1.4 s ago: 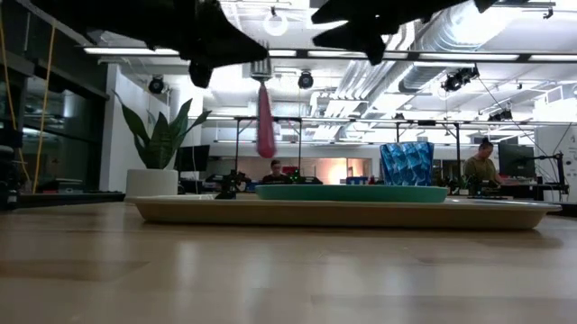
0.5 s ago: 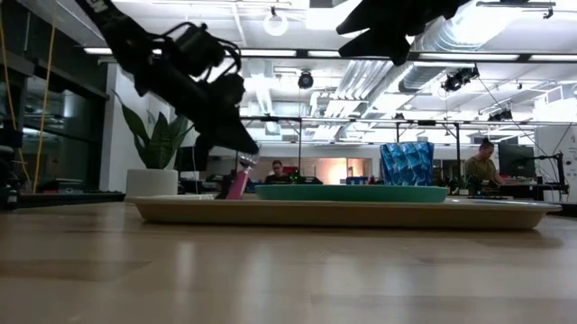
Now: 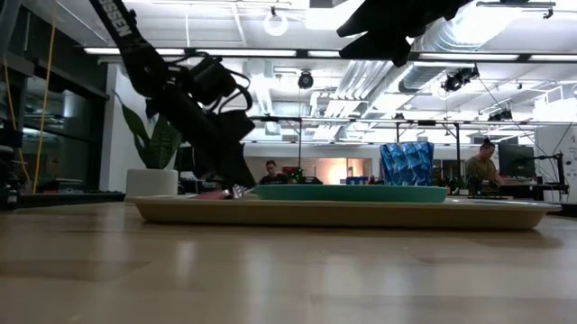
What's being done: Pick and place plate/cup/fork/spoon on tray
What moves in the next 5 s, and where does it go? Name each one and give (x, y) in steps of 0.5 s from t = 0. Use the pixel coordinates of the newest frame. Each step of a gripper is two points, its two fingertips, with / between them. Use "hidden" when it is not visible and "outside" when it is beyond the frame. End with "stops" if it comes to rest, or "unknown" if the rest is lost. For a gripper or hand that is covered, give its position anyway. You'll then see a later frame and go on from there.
robot's left gripper: (253, 183)/(253, 183) (269, 177)/(269, 177) (264, 179)/(264, 179) (258, 185)/(258, 185) (260, 192)/(260, 192) (258, 192)/(261, 191) (258, 165)/(264, 161) (254, 59)/(254, 58) outside outside outside
robot's right gripper: (338, 35)/(341, 55) (339, 36)/(341, 56) (341, 40)/(343, 60) (339, 38)/(342, 58) (339, 38)/(342, 58) (339, 38)/(342, 58) (339, 38)/(342, 58) (343, 41)/(344, 58) (372, 13)/(370, 34) stops

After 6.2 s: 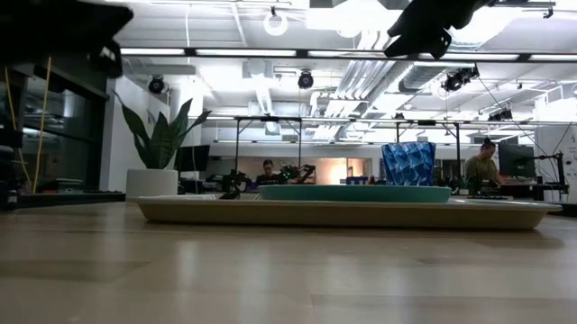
robot's left gripper: (129, 7)/(129, 7) (140, 44)/(140, 44) (141, 49)/(141, 49) (141, 49)/(141, 49) (141, 49)/(141, 49) (136, 48)/(136, 48) (137, 61)/(137, 61) stops
robot's right gripper: (389, 35)/(386, 54) (417, 75)/(416, 82) (418, 92)/(418, 92) (426, 115)/(426, 115) (441, 151)/(441, 151) (448, 60)/(448, 60) (448, 68)/(448, 68) (448, 76)/(447, 76) stops

